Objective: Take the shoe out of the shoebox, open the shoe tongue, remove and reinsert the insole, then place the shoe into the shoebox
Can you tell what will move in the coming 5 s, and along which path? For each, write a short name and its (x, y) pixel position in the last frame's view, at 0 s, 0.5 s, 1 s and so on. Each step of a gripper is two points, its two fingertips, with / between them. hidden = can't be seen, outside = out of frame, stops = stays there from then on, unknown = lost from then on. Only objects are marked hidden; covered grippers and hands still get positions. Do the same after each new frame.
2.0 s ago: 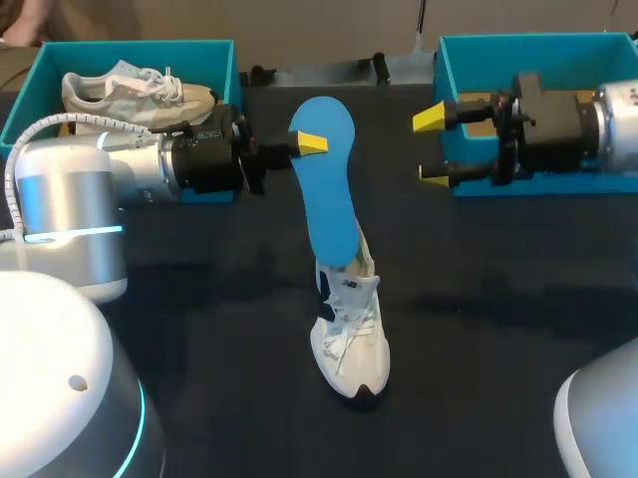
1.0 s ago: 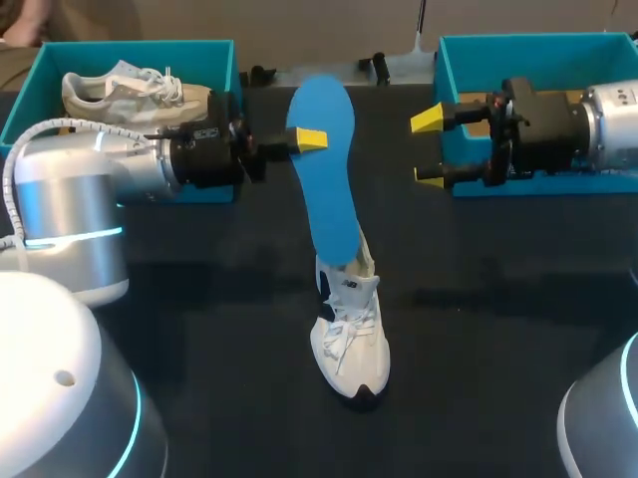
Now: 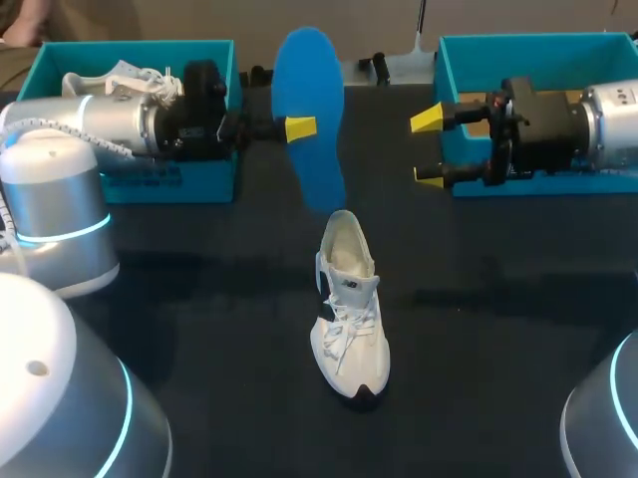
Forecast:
black and blue insole: (312, 116) (308, 109) (306, 119) (304, 128) (306, 133) (309, 138) (322, 141) (346, 142) (357, 142) stops
robot's left gripper: (315, 122)/(315, 124) (312, 117)/(312, 120) (313, 124)/(314, 128) (307, 127)/(308, 131) (309, 137)/(309, 139) (310, 142)/(310, 145) (325, 145)/(325, 147) (349, 145)/(349, 148) (360, 143)/(360, 145) (361, 144)/(361, 146) (359, 140)/(358, 152)
robot's right gripper: (412, 130)/(415, 173) (412, 130)/(415, 173) (412, 130)/(415, 173) (412, 130)/(415, 173) (411, 129)/(415, 173) (411, 129)/(415, 173) (382, 136)/(386, 178) (352, 137)/(357, 178) (349, 156)/(350, 174) (349, 162)/(350, 166) (350, 164)/(350, 166)

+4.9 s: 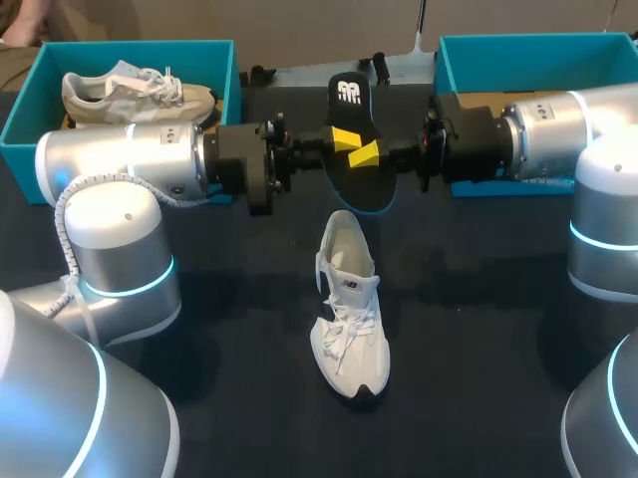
black and blue insole: (358, 145) (366, 148) (374, 136) (381, 120) (378, 106) (377, 96) (377, 96) (377, 95) (376, 95) (371, 99) (365, 104)
robot's left gripper: (360, 145)/(360, 150) (339, 118)/(338, 156) (294, 116)/(296, 173) (278, 149)/(274, 209) (276, 179)/(271, 234) (277, 183)/(274, 237) (277, 183)/(274, 237) (277, 183)/(274, 237) (276, 184)/(274, 238) (276, 184)/(274, 238) (276, 199)/(273, 250)
robot's right gripper: (349, 164)/(350, 166) (357, 166)/(357, 167) (375, 159)/(375, 161) (376, 152)/(376, 153) (370, 146)/(370, 146) (369, 140)/(369, 140) (370, 140)/(369, 140) (369, 140)/(369, 140) (369, 139)/(369, 139) (369, 139)/(369, 139) (366, 147)/(365, 146)

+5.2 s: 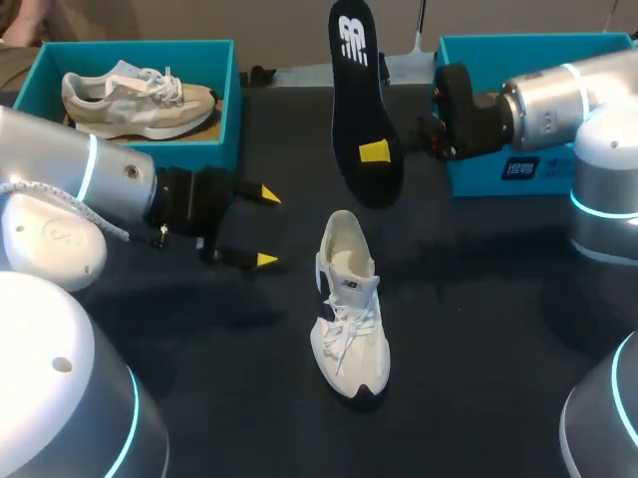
black and blue insole: (363, 107) (357, 112) (349, 126) (341, 143) (341, 157) (342, 159) (340, 162) (345, 178) (345, 193) (345, 213) (346, 222)
robot's left gripper: (276, 207)/(274, 258) (295, 221)/(291, 269) (308, 224)/(306, 271) (316, 220)/(312, 267) stops
robot's right gripper: (360, 155)/(360, 154) (353, 159)/(353, 158) (352, 162)/(351, 161) (333, 185)/(333, 184) (333, 198)/(332, 197) (334, 198)/(334, 198) (333, 201)/(333, 200) (336, 216)/(336, 216) (337, 232)/(337, 231) (336, 249)/(336, 249) (337, 263)/(337, 262)

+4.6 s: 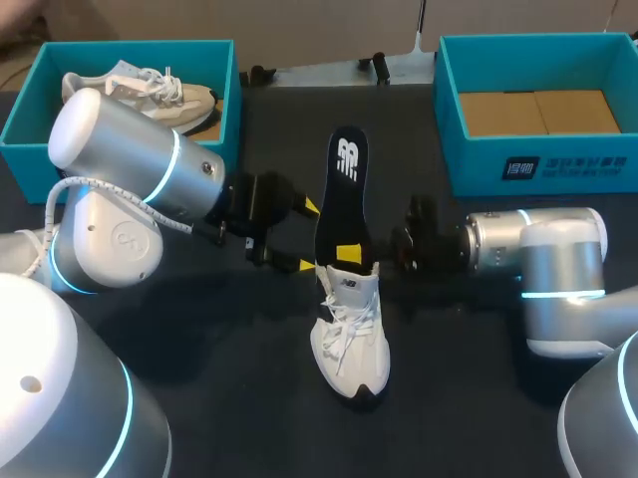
black and blue insole: (345, 217) (346, 223) (347, 219) (347, 217) (345, 229) (345, 238) (349, 238) (349, 238) (349, 247) (350, 257) (349, 259)
robot's right gripper: (337, 254)/(336, 253) (338, 262)/(338, 262) (336, 257)/(336, 249) (337, 241)/(336, 232) (335, 249)/(335, 248) (334, 264)/(333, 264) (335, 258)/(336, 254) (334, 249)/(334, 245) (335, 253)/(335, 253) (334, 274)/(334, 274) (332, 259)/(332, 257)

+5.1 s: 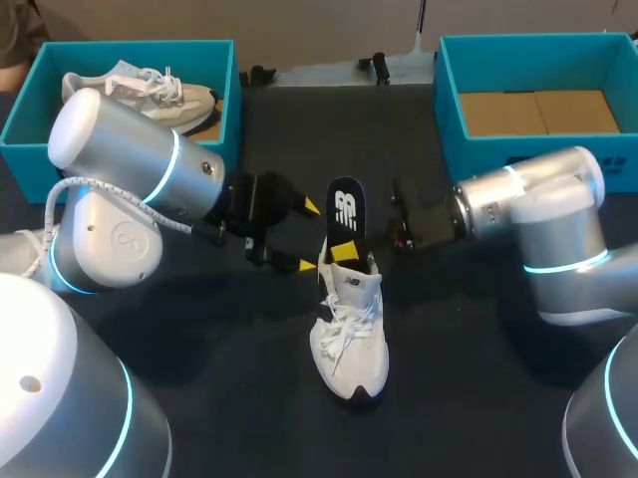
black and blue insole: (349, 259) (350, 262) (348, 278) (348, 282) (348, 287) (348, 290) (350, 290) (350, 296) (351, 300) stops
robot's right gripper: (333, 256)/(333, 253) (340, 254)/(340, 253) (337, 272)/(337, 272) (336, 257)/(335, 254) (339, 256)/(339, 256) (335, 268)/(335, 268) (340, 257)/(340, 256) (339, 258)/(339, 258) (338, 269)/(338, 269) (333, 255)/(334, 254) (333, 227)/(334, 224)

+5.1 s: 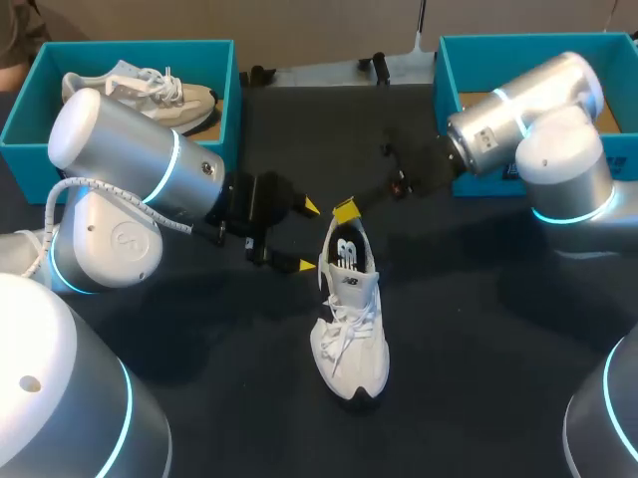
robot's left gripper: (314, 219)/(311, 266) (314, 219)/(311, 266) (314, 219)/(311, 266) (314, 219)/(311, 266) (314, 219)/(311, 266) (312, 218)/(310, 264) (286, 205)/(285, 251) (260, 176)/(260, 221) (243, 153)/(239, 197) (238, 146)/(229, 189) (238, 146)/(229, 189)
robot's right gripper: (335, 221)/(337, 217) (349, 214)/(351, 211) (370, 215)/(372, 214) (376, 207)/(376, 207) (378, 210)/(378, 210) (382, 215)/(382, 215) (368, 224)/(368, 224) (353, 230)/(353, 230) (346, 241)/(346, 241) (346, 236)/(346, 236) (341, 249)/(341, 249)

